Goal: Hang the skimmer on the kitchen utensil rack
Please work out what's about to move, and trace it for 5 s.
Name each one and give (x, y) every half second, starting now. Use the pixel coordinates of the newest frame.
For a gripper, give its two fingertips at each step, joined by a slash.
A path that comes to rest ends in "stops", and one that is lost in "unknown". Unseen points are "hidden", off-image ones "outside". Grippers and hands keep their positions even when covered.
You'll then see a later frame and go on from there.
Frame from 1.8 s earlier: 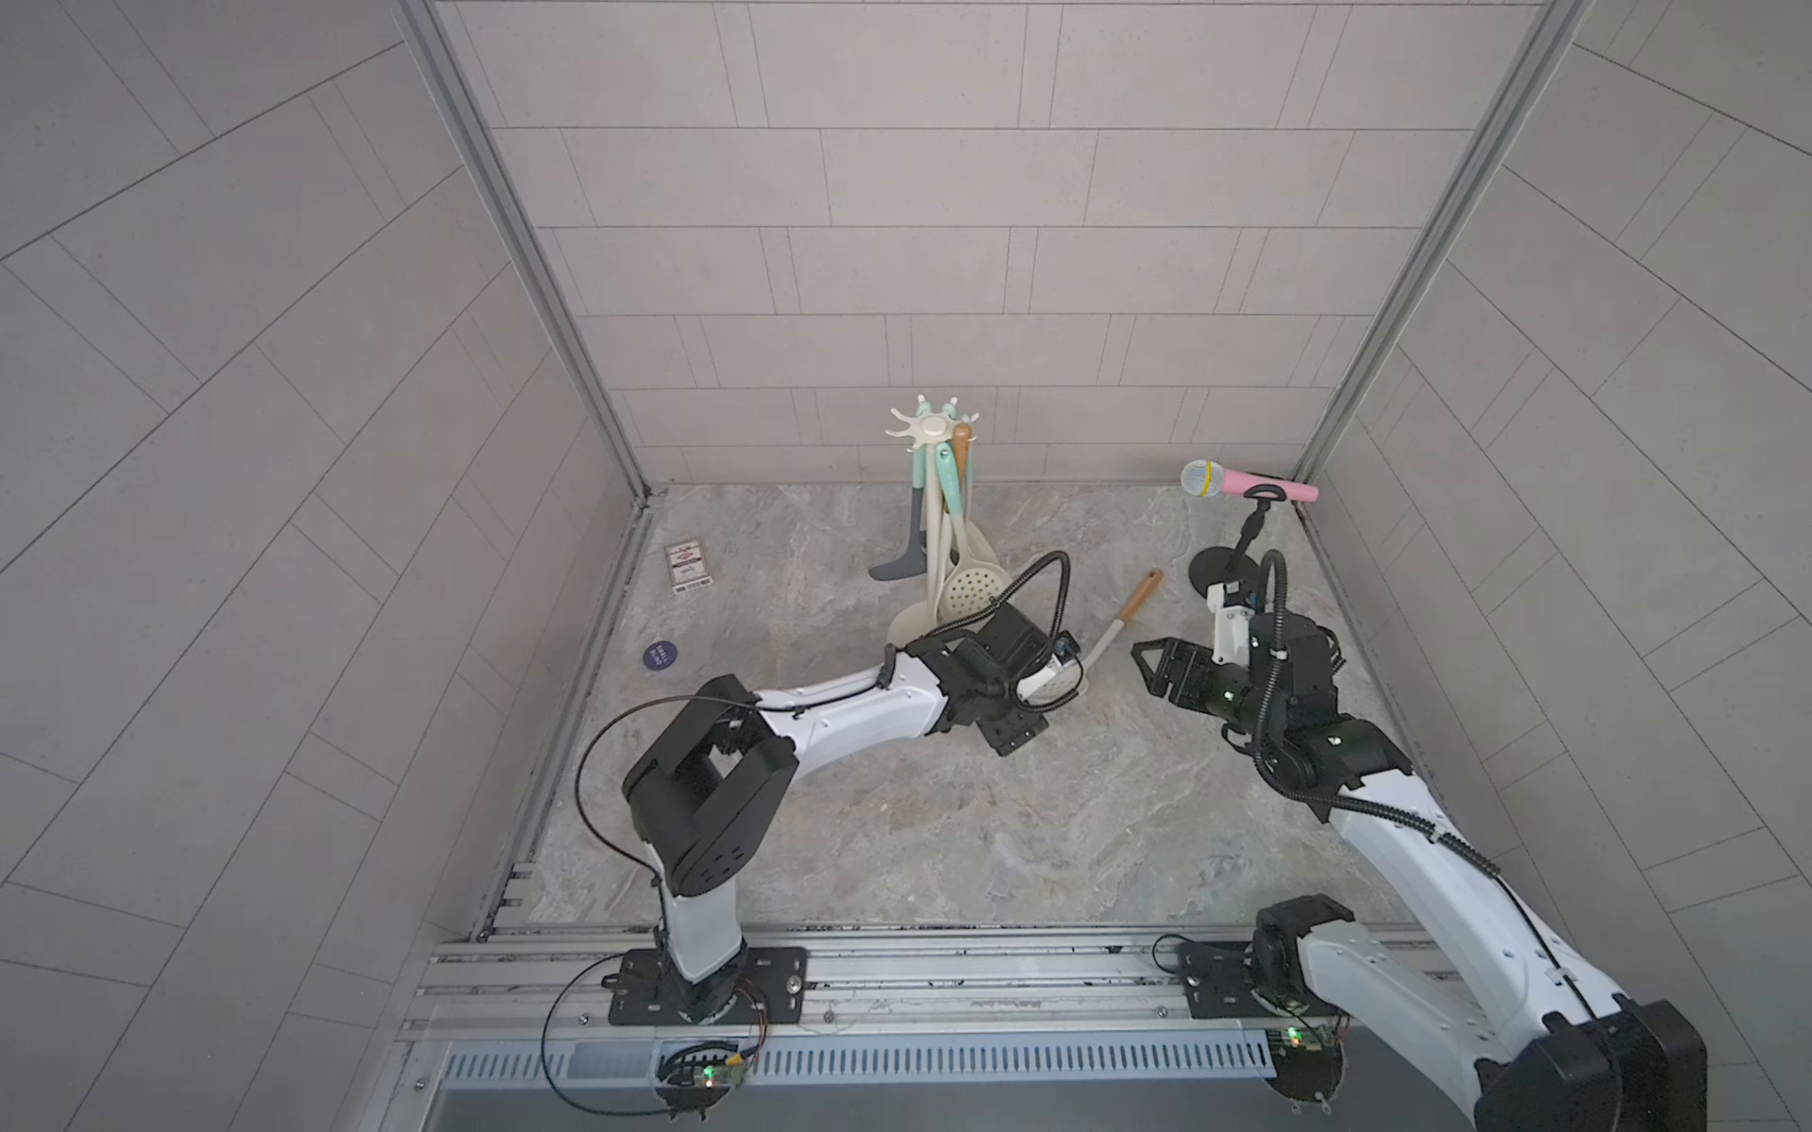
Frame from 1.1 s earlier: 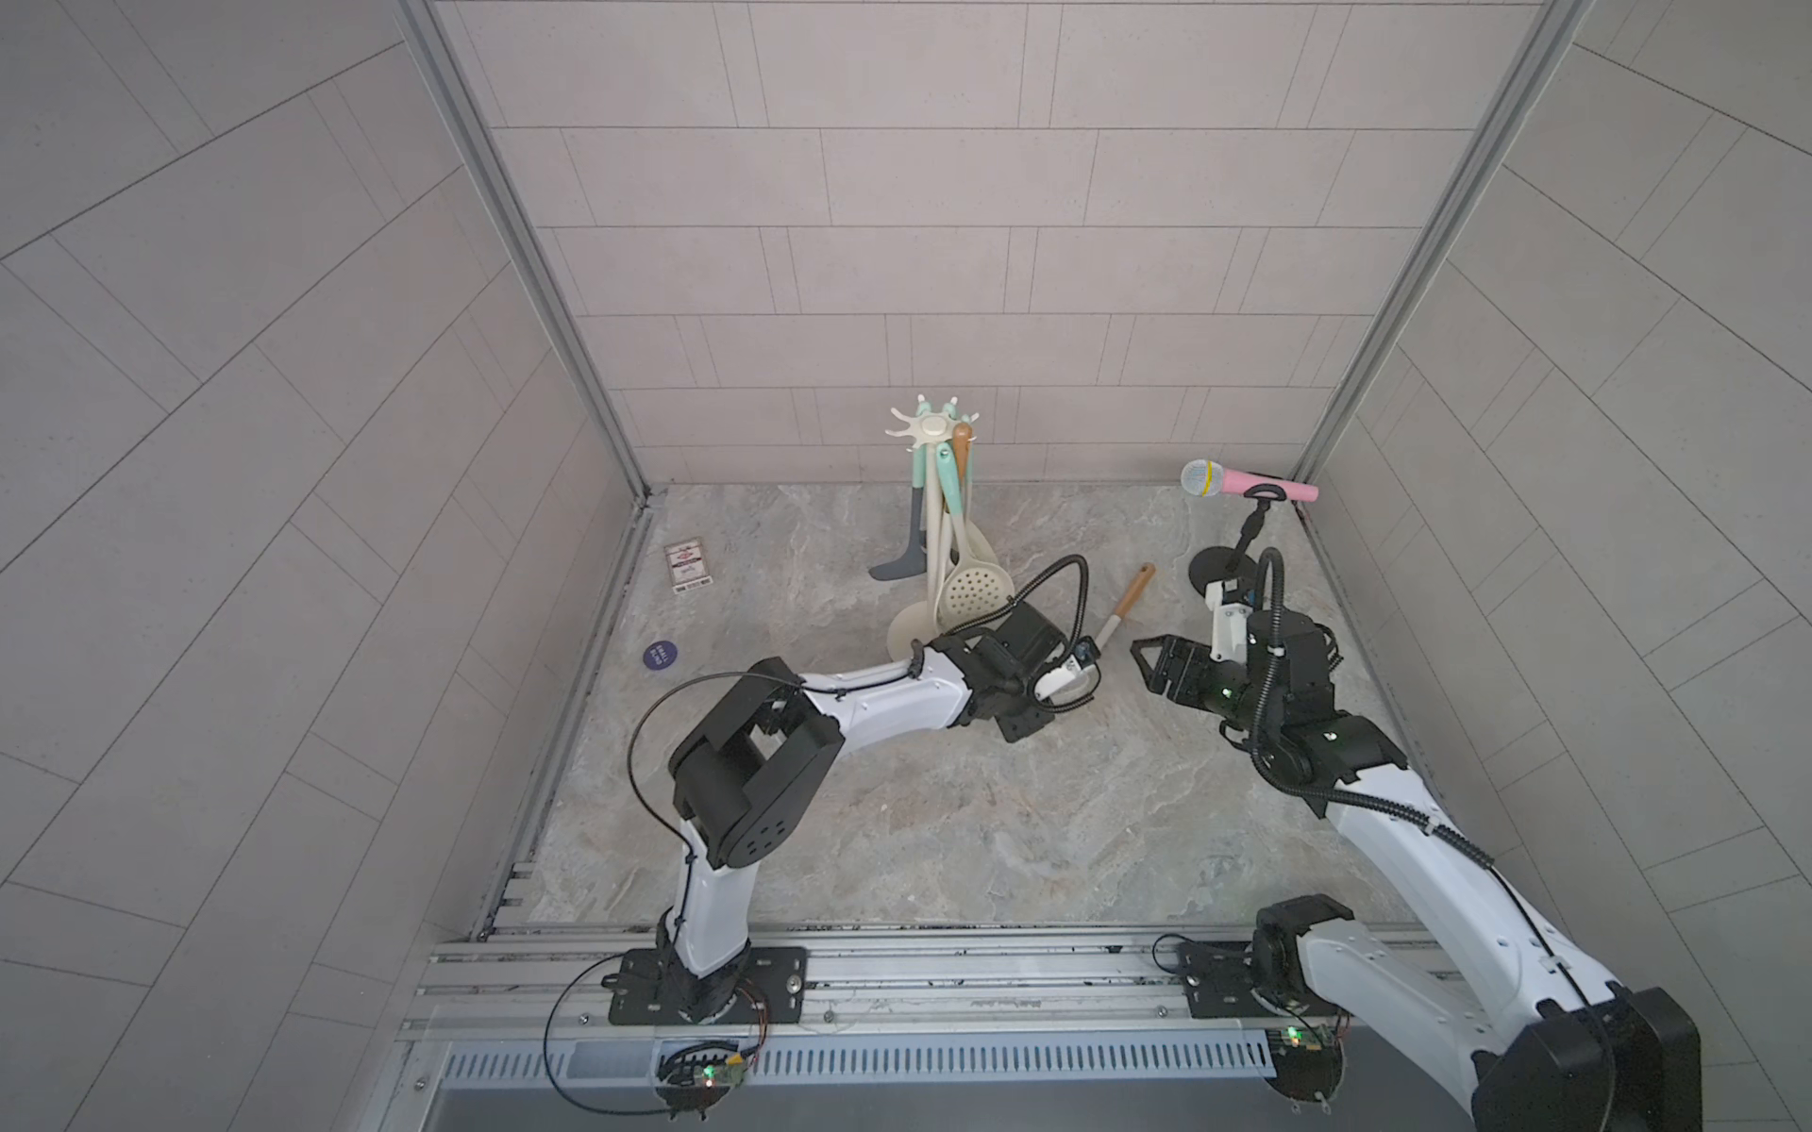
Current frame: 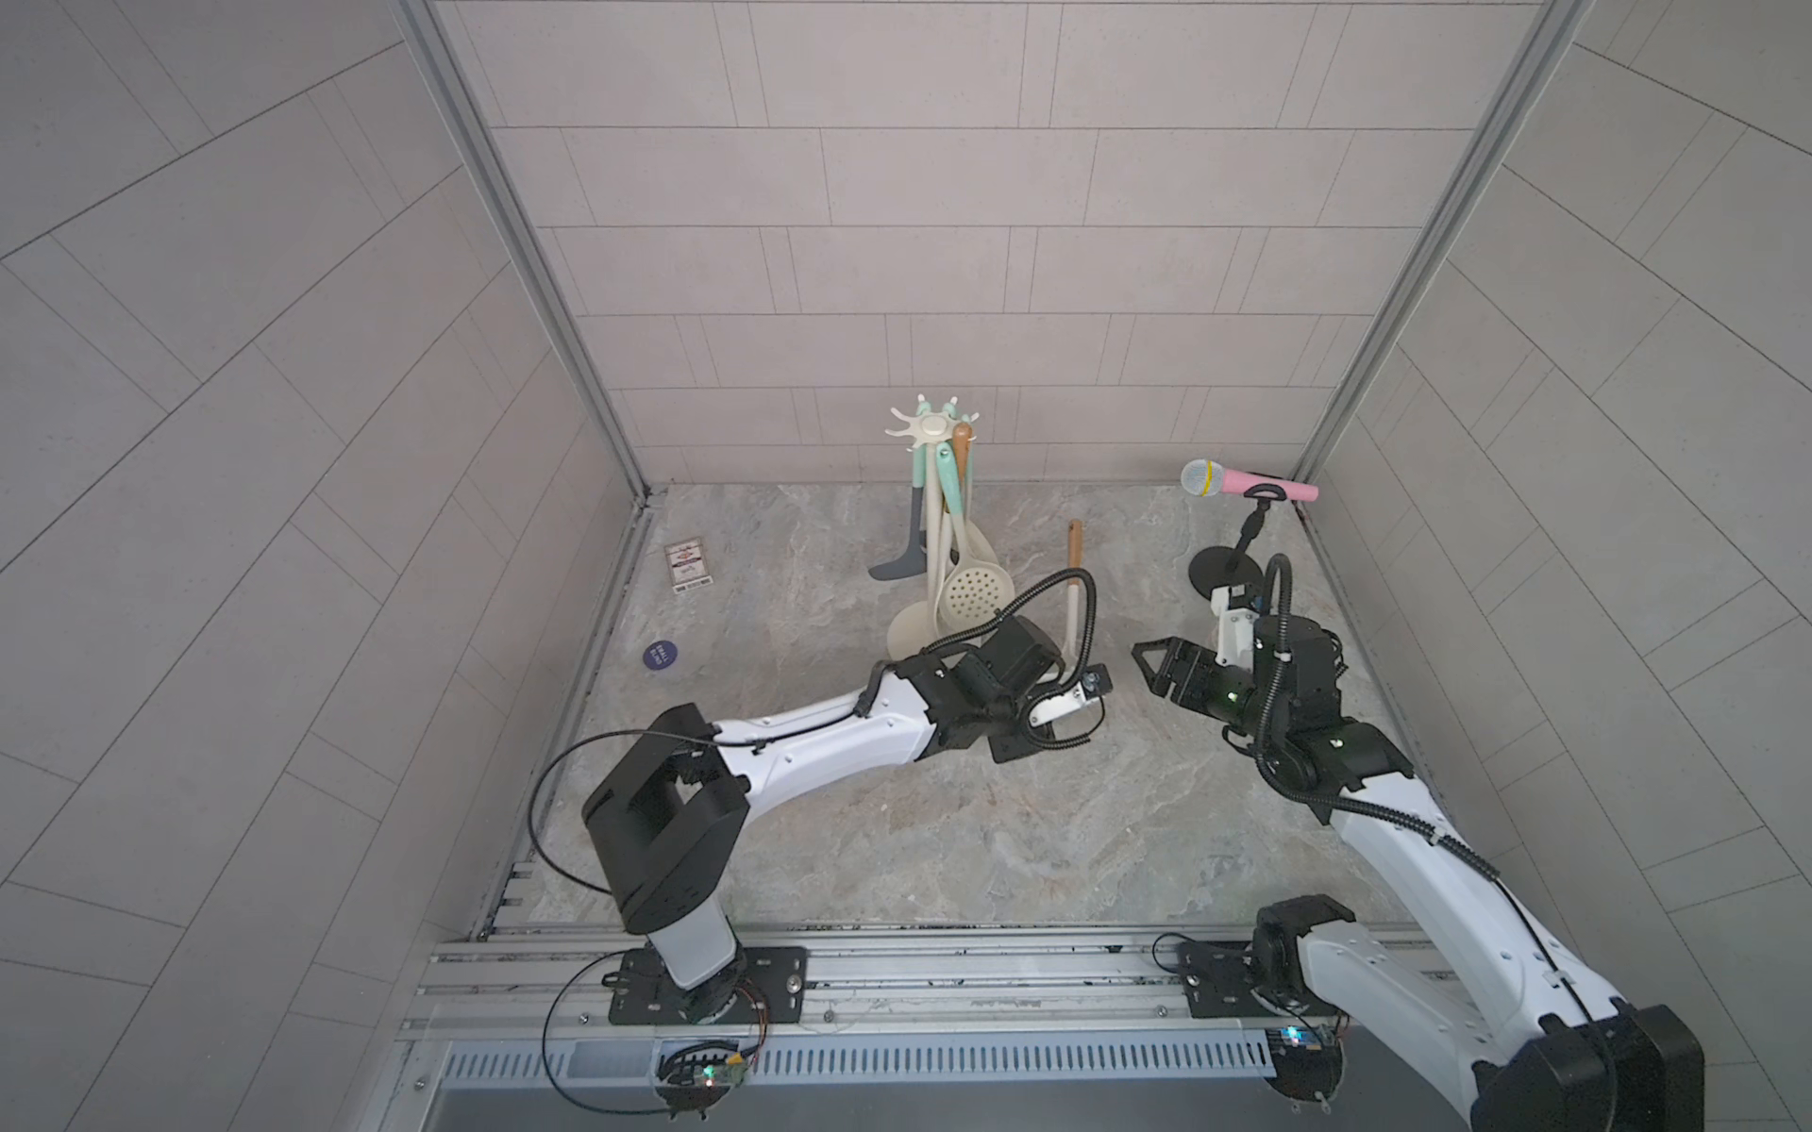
white skimmer with wooden handle: (1067, 637) (1082, 648) (1082, 654) (1082, 648) (1080, 643) (1085, 627) (1097, 613) (1078, 644) (999, 673) (937, 688) (911, 670)
left gripper: (1059, 733)/(1053, 722) (1056, 764)/(1050, 753) (1056, 775)/(1050, 764) (1056, 773)/(1050, 761) (1057, 770)/(1051, 758) (1044, 735)/(1036, 721) (957, 639)/(944, 619) (826, 581)/(810, 557) (772, 637)/(761, 600) (736, 674)/(728, 629) (737, 676)/(730, 631)
right gripper: (1132, 645)/(1152, 691) (1113, 628)/(1138, 671) (1093, 603)/(1118, 640) (1082, 591)/(1098, 611) (1082, 585)/(1090, 598) (1097, 572)/(1103, 583) (1126, 557)/(1131, 568) (1098, 578)/(1100, 590) (1001, 598)/(1002, 609) (929, 606)/(929, 617) (903, 590)/(903, 601)

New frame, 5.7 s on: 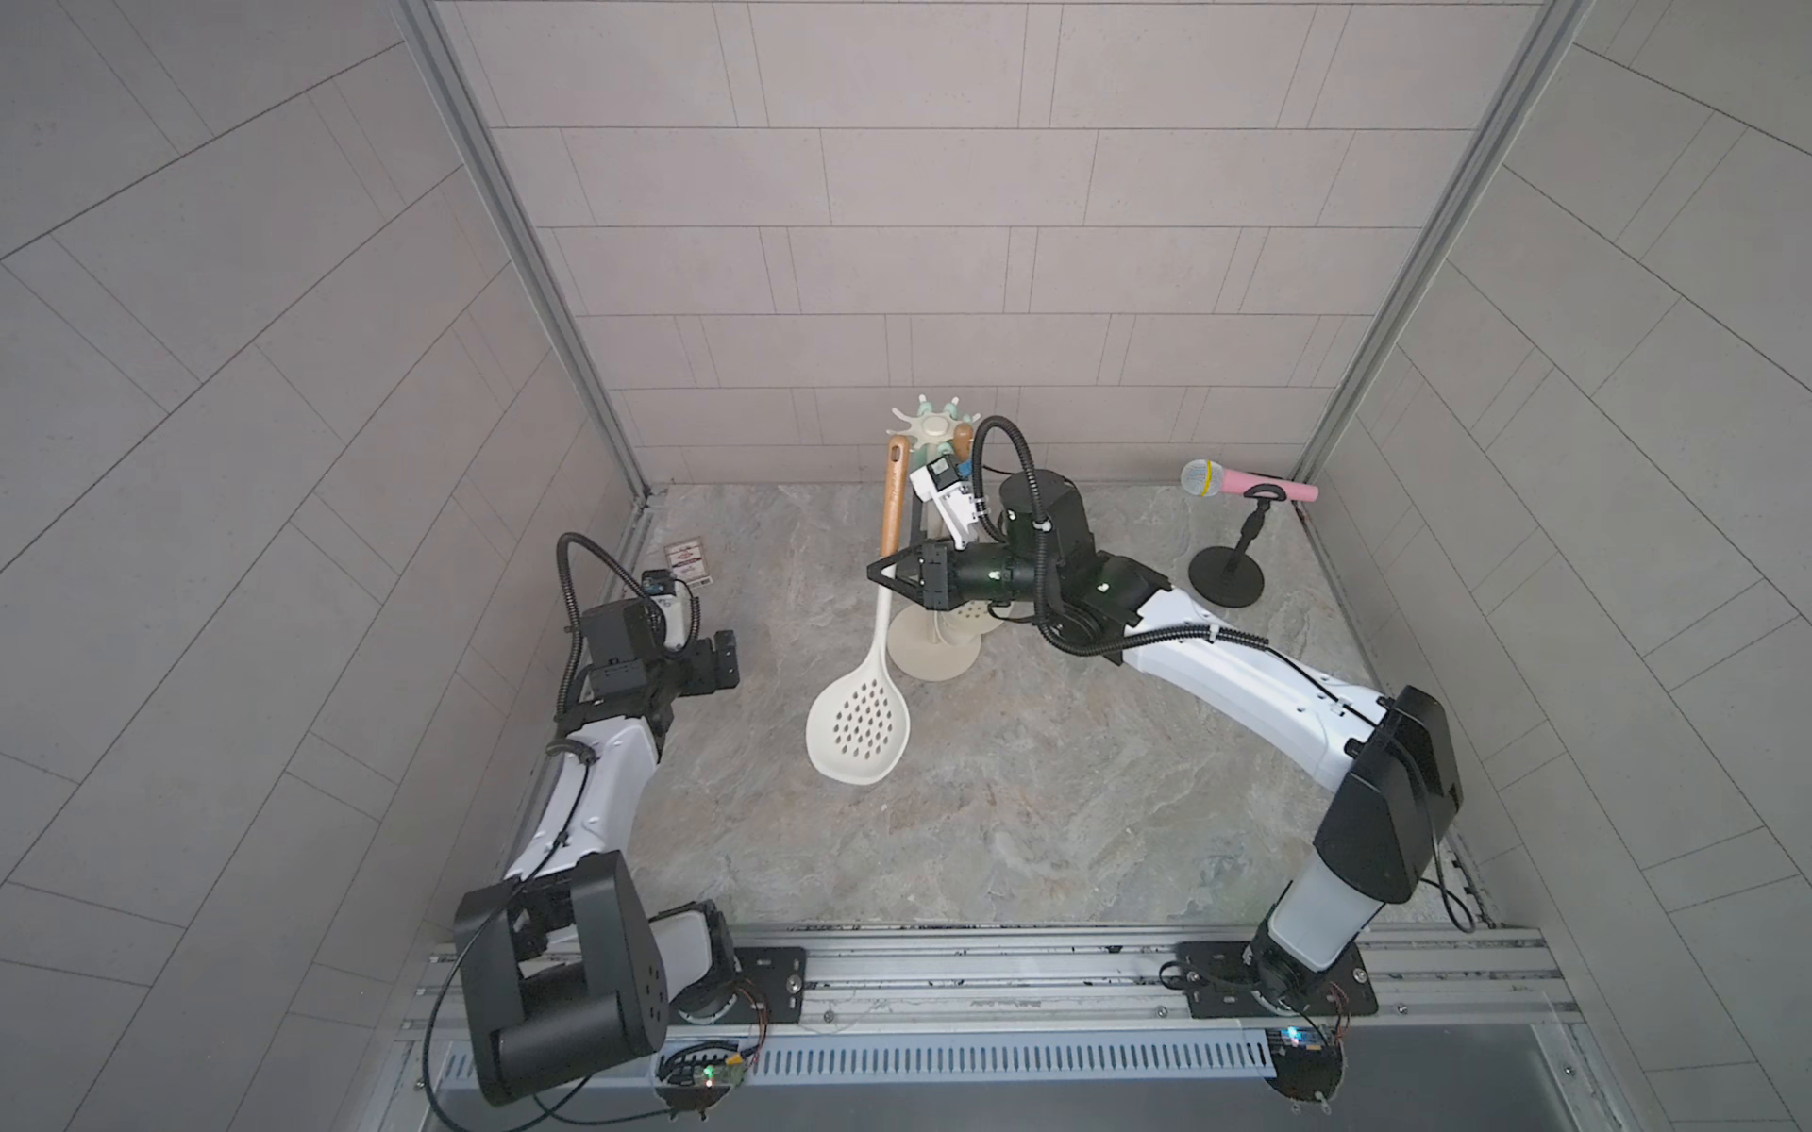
white skimmer with wooden handle: (872, 645) (877, 641) (879, 637) (872, 641) (876, 642) (882, 642) (888, 645) (895, 633) (904, 618) (922, 594) (924, 584)
right gripper: (866, 566)/(866, 577) (871, 564)/(871, 576) (873, 563)/(873, 574) (864, 563)/(864, 574) (868, 565)/(868, 576) (874, 566)/(874, 577) (877, 568)/(877, 579) (887, 562)/(889, 574) (898, 554)/(904, 566) (914, 586)/(938, 618) (933, 633)/(961, 670)

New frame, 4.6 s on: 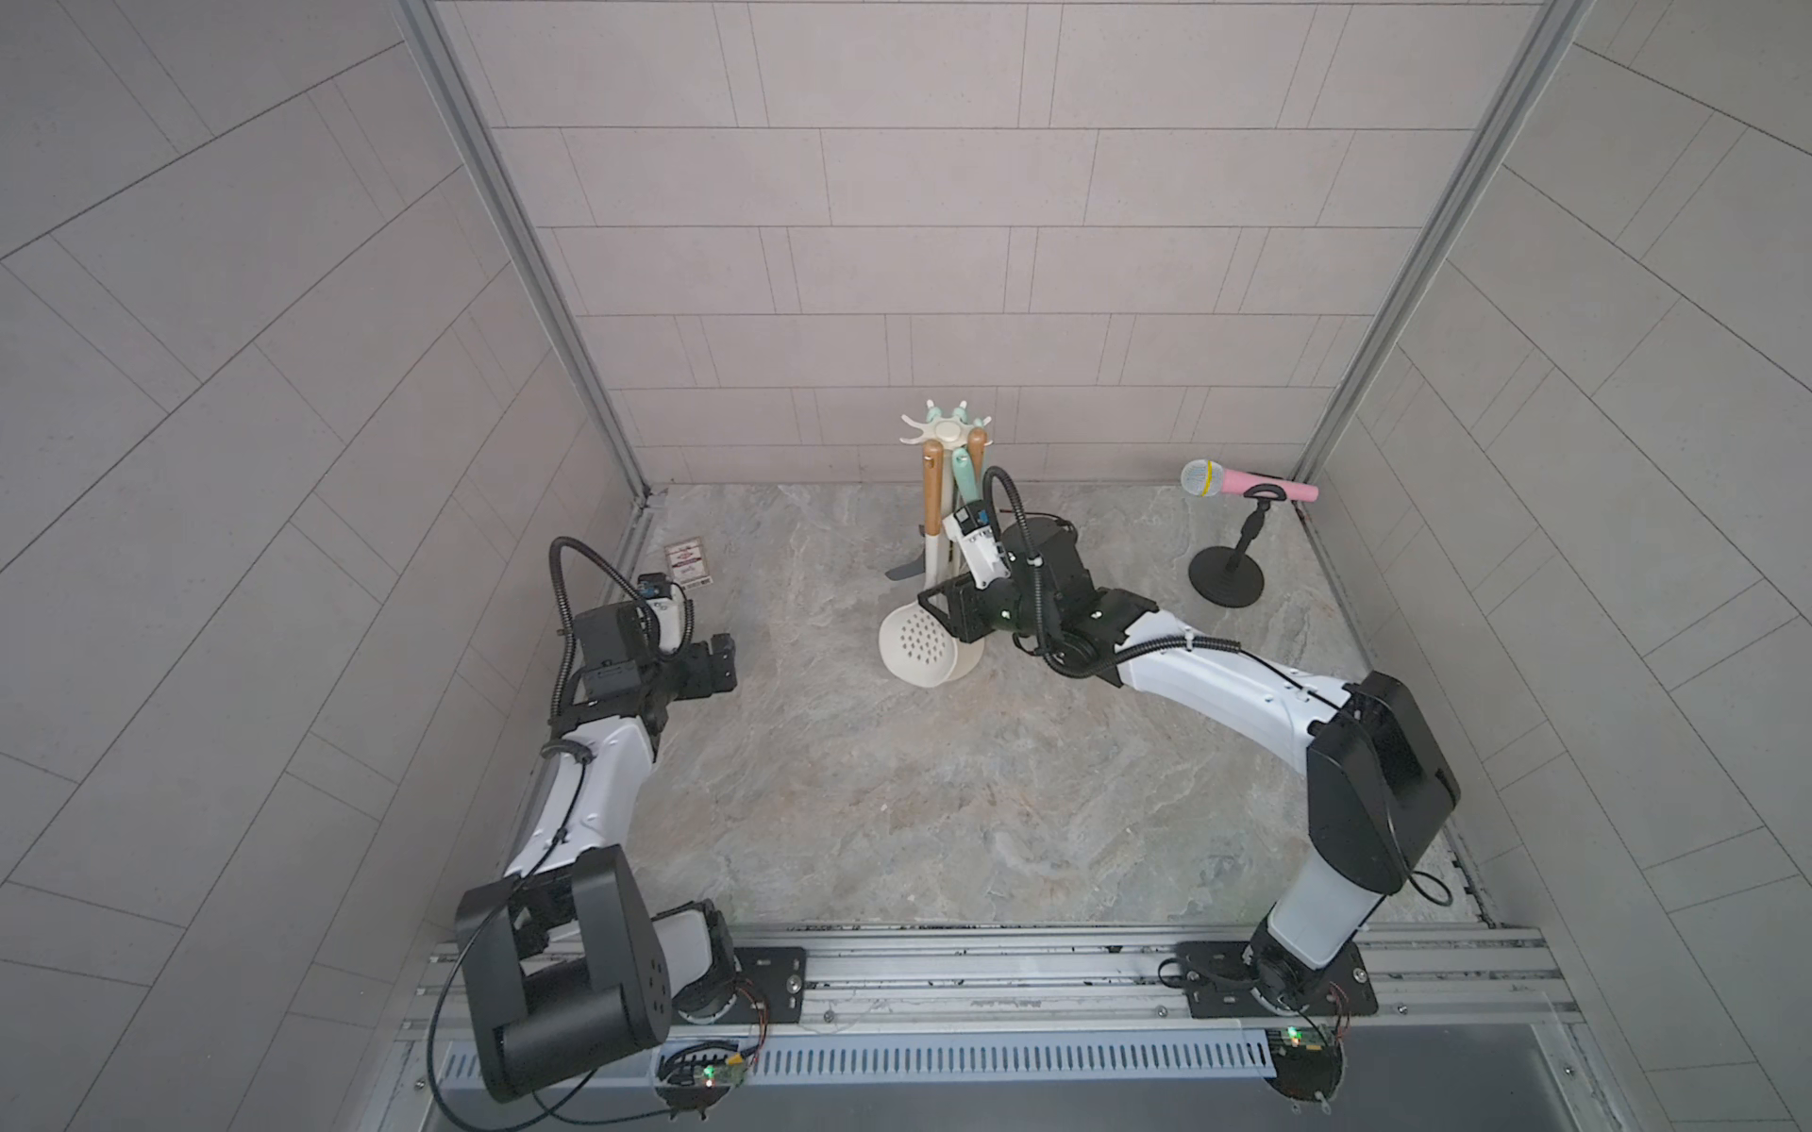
left gripper: (736, 685)/(730, 637) (736, 685)/(730, 637) (742, 685)/(737, 637) (747, 685)/(745, 637) (740, 688)/(734, 634) (731, 694)/(723, 634) (726, 706)/(717, 646) (745, 693)/(733, 641) (784, 698)/(772, 648) (793, 685)/(784, 641) (795, 684)/(786, 640)
right gripper: (917, 594)/(946, 631) (937, 642)/(965, 679) (1032, 665)/(1055, 710) (1127, 688)/(1144, 741) (1111, 675)/(1131, 721) (1096, 661)/(1119, 700) (1093, 641)/(1117, 680) (1138, 635)/(1151, 674) (1177, 650)/(1174, 689) stops

